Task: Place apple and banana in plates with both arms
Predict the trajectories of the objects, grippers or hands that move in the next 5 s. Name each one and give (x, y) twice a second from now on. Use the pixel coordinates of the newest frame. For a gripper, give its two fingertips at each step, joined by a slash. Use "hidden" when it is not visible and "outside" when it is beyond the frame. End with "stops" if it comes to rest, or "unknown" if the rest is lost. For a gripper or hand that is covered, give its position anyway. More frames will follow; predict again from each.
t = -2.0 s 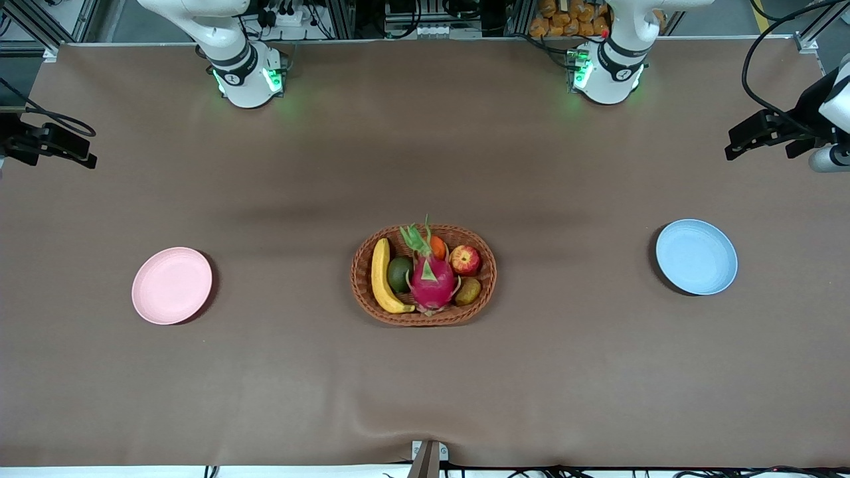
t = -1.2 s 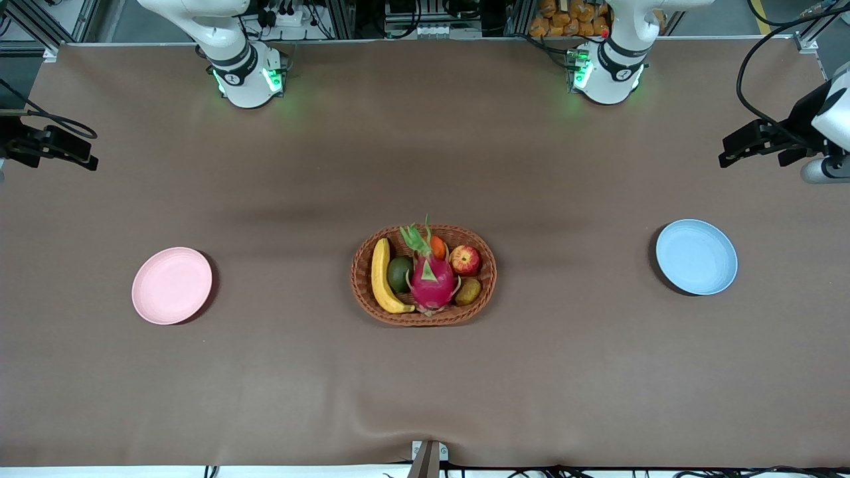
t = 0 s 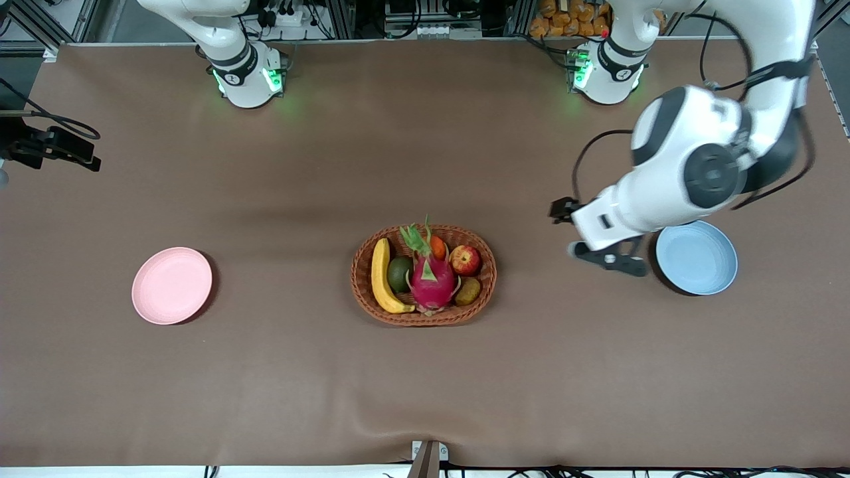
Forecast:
red apple: (465, 260) (465, 260) (465, 260) (465, 260) (465, 260) (465, 260) (465, 260) (466, 257) (493, 259) (558, 269) (633, 259)
robot's left gripper: (558, 220)/(600, 233) (503, 226)/(537, 247) (478, 229)/(508, 251) (461, 237)/(490, 260) (457, 241)/(485, 264) (453, 246)/(480, 269) (457, 253)/(477, 270) (459, 248)/(479, 265) (479, 242)/(503, 257) (548, 259)/(575, 270) (626, 253)/(652, 263)
robot's right gripper: (43, 164)/(97, 166) (44, 164)/(97, 166) (54, 172)/(107, 173) (56, 174)/(109, 175) (56, 174)/(109, 175) (57, 174)/(110, 175) (68, 178)/(120, 178) (102, 189)/(150, 186) (157, 213)/(203, 206) (221, 236)/(263, 226) (294, 249)/(332, 237)

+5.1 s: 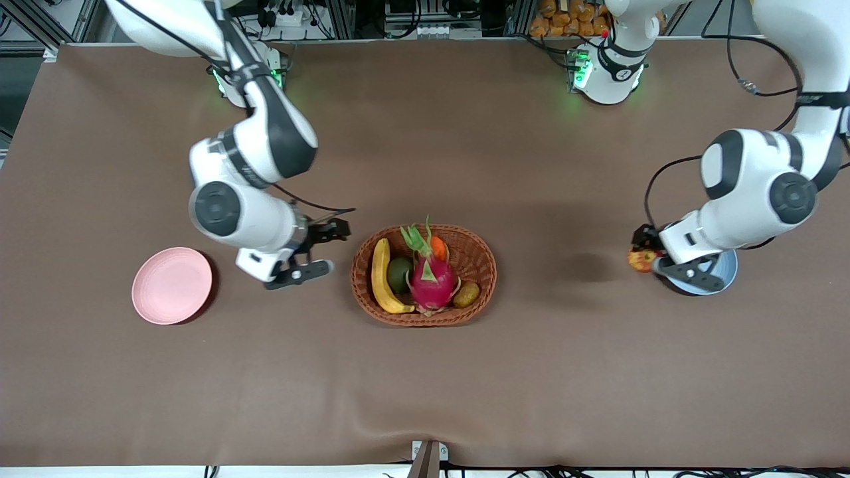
red apple: (644, 258) (692, 241) (703, 247) stops
yellow banana: (385, 280) (385, 280) (385, 280) (385, 280) (385, 280) (385, 280) (385, 280) (382, 283) (363, 277) (304, 281) (206, 272)
robot's left gripper: (634, 250)/(661, 260) (687, 232)/(713, 241) (696, 240)/(720, 248) (691, 244)/(715, 252) (694, 241)/(727, 253) (700, 249)/(736, 262) (705, 251)/(743, 263) (701, 251)/(740, 265) (704, 246)/(750, 259) (717, 243)/(765, 254) (710, 237)/(757, 241)
robot's right gripper: (303, 248)/(341, 236) (337, 254)/(374, 246) (354, 264)/(382, 260) (359, 263)/(385, 259) (363, 260)/(388, 258) (366, 260)/(391, 258) (372, 260)/(389, 259) (361, 261)/(377, 261) (337, 256)/(353, 256) (276, 265)/(293, 265) (161, 253)/(177, 253)

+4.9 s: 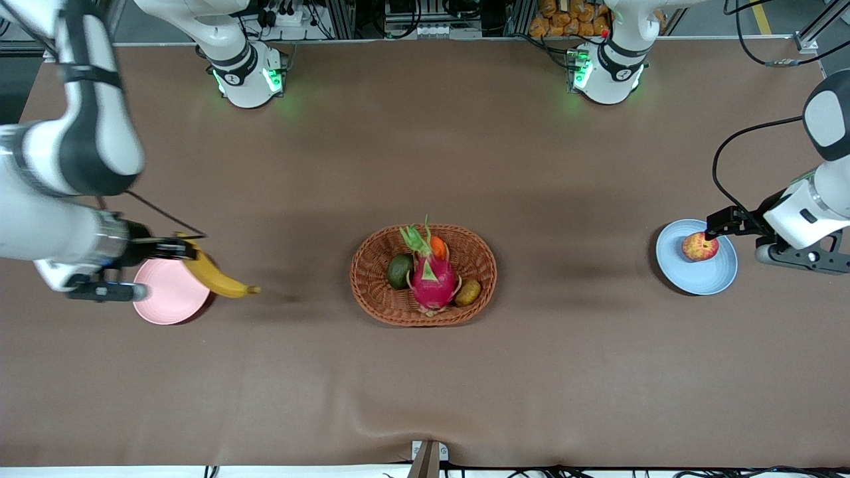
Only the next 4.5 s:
yellow banana: (215, 274) (163, 268) (162, 280) (161, 292) (158, 282) (159, 276) stops
robot's left gripper: (709, 237)/(756, 244) (718, 231)/(766, 233) (721, 214)/(771, 213) (723, 189)/(774, 187) (729, 173)/(781, 170) (732, 167)/(786, 164) (738, 162)/(794, 158) stops
robot's right gripper: (177, 255)/(194, 255) (125, 249)/(140, 248) (126, 261)/(141, 260) (125, 274)/(140, 273) (118, 277)/(139, 276) (107, 272)/(144, 270) (99, 251)/(143, 245) (102, 217)/(149, 212) (70, 167)/(120, 167) (54, 163)/(105, 165)

